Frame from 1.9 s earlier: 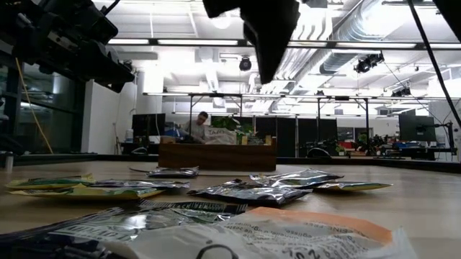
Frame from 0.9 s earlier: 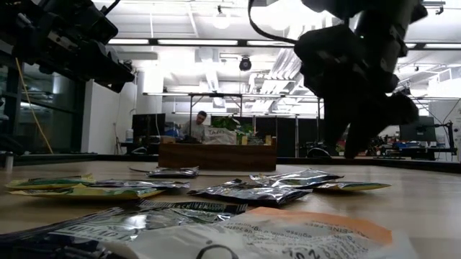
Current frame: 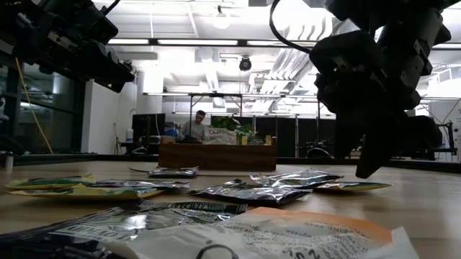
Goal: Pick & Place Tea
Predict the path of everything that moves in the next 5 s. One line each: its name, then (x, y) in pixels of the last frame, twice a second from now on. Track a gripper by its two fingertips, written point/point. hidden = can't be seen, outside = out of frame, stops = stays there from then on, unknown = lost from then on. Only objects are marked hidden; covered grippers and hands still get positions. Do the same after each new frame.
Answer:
green and yellow tea packet: (350, 186) (348, 186) (336, 187) (336, 187) (337, 187) (337, 187) (335, 188) (335, 188) stops
dark silvery foil tea packet: (296, 178) (294, 178) (285, 178) (285, 178) (284, 178) (284, 178) (279, 178) stops
purple foil black tea packet: (250, 192) (248, 192) (241, 193) (241, 193) (241, 193) (241, 193) (236, 195) stops
robot's right gripper: (337, 158)/(358, 177) (329, 165)/(351, 185) (314, 171)/(337, 193) (328, 183)/(341, 195) (332, 187)/(341, 194) (334, 188)/(343, 195) (337, 201)/(338, 201) (331, 189)/(331, 189) (309, 148)/(309, 148) (306, 132)/(306, 132) (306, 131)/(306, 131)

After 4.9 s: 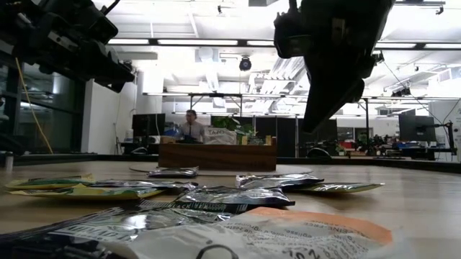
green and yellow tea packet: (339, 188) (339, 188) (339, 188) (339, 188) (339, 188) (339, 188) (335, 188) (331, 188) (325, 186) (317, 184) (316, 183)
dark silvery foil tea packet: (279, 181) (279, 181) (279, 181) (279, 181) (279, 181) (279, 181) (273, 180) (267, 180) (258, 180) (247, 180) (243, 180)
robot's left gripper: (131, 64)/(131, 64) (133, 65)/(133, 65) (118, 85)/(118, 85) (94, 73)/(94, 73) (134, 63)/(134, 63) (268, 61)/(268, 61) (342, 120)/(342, 120) (340, 158)/(340, 158) (306, 185)/(306, 185) (282, 206)/(282, 206) (280, 208)/(280, 208)
robot's right gripper: (305, 131)/(305, 131) (322, 136)/(322, 136) (315, 135)/(315, 135) (303, 134)/(303, 134) (319, 120)/(319, 120) (362, 106)/(362, 106) (386, 102)/(386, 102) (384, 101)/(384, 101) (367, 120)/(367, 120) (323, 142)/(335, 160) (304, 143)/(319, 167)

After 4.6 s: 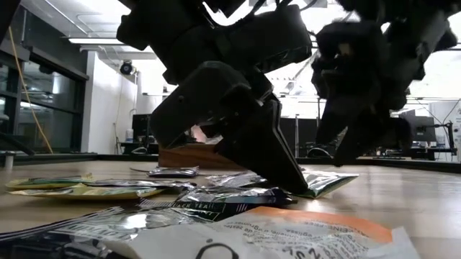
green and yellow tea packet: (316, 183) (316, 183) (316, 183) (316, 183) (316, 183) (316, 183) (317, 183) (316, 183) (315, 183) (313, 176) (318, 126)
dark silvery foil tea packet: (245, 180) (242, 179) (240, 179) (240, 179) (240, 179) (240, 179) (239, 179) (236, 179) (230, 179) (215, 177) (211, 177)
robot's left gripper: (281, 207)/(281, 207) (280, 208)/(280, 208) (280, 208)/(280, 208) (280, 208)/(280, 208) (281, 208)/(281, 208) (281, 208)/(281, 208) (283, 207)/(283, 207) (283, 207)/(283, 207) (268, 184)/(268, 184) (231, 128)/(231, 128) (203, 107)/(203, 107)
robot's right gripper: (317, 144)/(332, 166) (303, 148)/(318, 172) (288, 156)/(303, 180) (289, 160)/(299, 176) (290, 163)/(294, 169) (288, 155)/(296, 171) (278, 170)/(287, 185) (283, 178)/(286, 183) (283, 182)/(283, 182) (289, 177)/(289, 177) (301, 102)/(301, 102)

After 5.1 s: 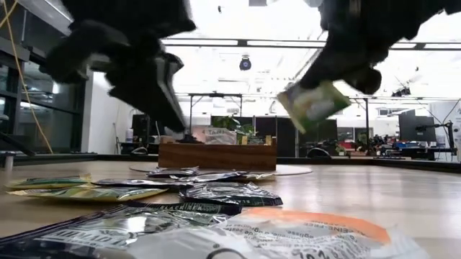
green and yellow tea packet: (313, 105) (265, 78) (260, 105) (256, 133) (254, 146) (254, 147) (254, 147) (254, 147) (254, 147) hidden hidden
robot's left gripper: (185, 108)/(185, 108) (154, 50)/(154, 50) (141, 34)/(141, 34) (138, 32)/(138, 32) (141, 33)/(141, 33) (145, 49)/(145, 49) (164, 68)/(164, 68) (201, 108)/(201, 108) (189, 130)/(189, 130) (189, 134)/(189, 134) (189, 135)/(189, 135)
robot's right gripper: (300, 83)/(300, 83) (261, 60)/(261, 60) (245, 110)/(245, 110) (250, 123)/(250, 123) (248, 121)/(253, 123) (246, 72)/(251, 77) (262, 70)/(262, 70) (257, 117)/(257, 117) (235, 135)/(235, 135) (237, 146)/(237, 146) (234, 160)/(234, 160)

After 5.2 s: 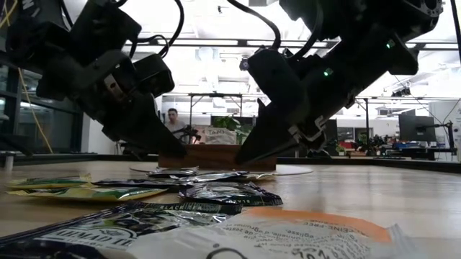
dark silvery foil tea packet: (211, 177) (211, 176) (210, 174) (222, 173) (220, 174) (218, 175) (218, 175) (218, 175) (218, 175) (215, 174) (210, 174)
yellowish foil tea packet: (249, 176) (251, 176) (253, 175) (265, 174) stops
robot's left gripper: (186, 139)/(186, 139) (185, 140)/(185, 140) (185, 141)/(185, 141) (193, 142)/(193, 142) (193, 142)/(193, 142) (190, 149)/(195, 142) (192, 150)/(200, 139) (189, 154)/(197, 144) (188, 155)/(196, 145) (188, 155)/(195, 145) (177, 167)/(186, 158)
robot's right gripper: (235, 161)/(235, 161) (235, 162)/(235, 162) (233, 177)/(233, 177) (243, 174)/(243, 174) (243, 170)/(243, 170) (242, 168)/(242, 168) (229, 134)/(229, 134) (240, 141)/(240, 141) (239, 168)/(239, 168) (236, 185)/(236, 185) (231, 185)/(231, 185)

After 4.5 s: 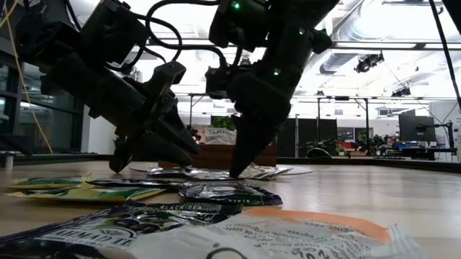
dark silvery foil tea packet: (215, 174) (210, 174) (206, 174) (206, 174) (205, 172) (202, 171) (197, 170) (187, 155) (170, 107) (170, 96) (172, 123)
yellowish foil tea packet: (262, 173) (262, 173) (262, 173) (262, 173) (262, 173) (262, 173) (267, 173) (286, 173) stops
dark purple tea packet: (173, 173) (171, 173) (170, 173) (169, 173) (170, 173) (171, 173) (171, 173) (163, 174) stops
robot's left gripper: (188, 155)/(195, 145) (177, 167)/(186, 158) (167, 176)/(176, 169) (161, 181)/(170, 174) (163, 182)/(172, 175) (169, 179)/(178, 170) (174, 175)/(175, 174) (175, 141)/(175, 141) (161, 90)/(161, 90) (163, 70)/(163, 70) (165, 111)/(165, 111)
robot's right gripper: (236, 185)/(236, 185) (231, 185)/(231, 185) (240, 201)/(240, 201) (243, 202)/(243, 202) (245, 203)/(245, 203) (237, 200)/(237, 200) (235, 199)/(235, 199) (240, 144)/(240, 144) (264, 136)/(264, 136) (274, 152)/(274, 152) (293, 168)/(293, 168)

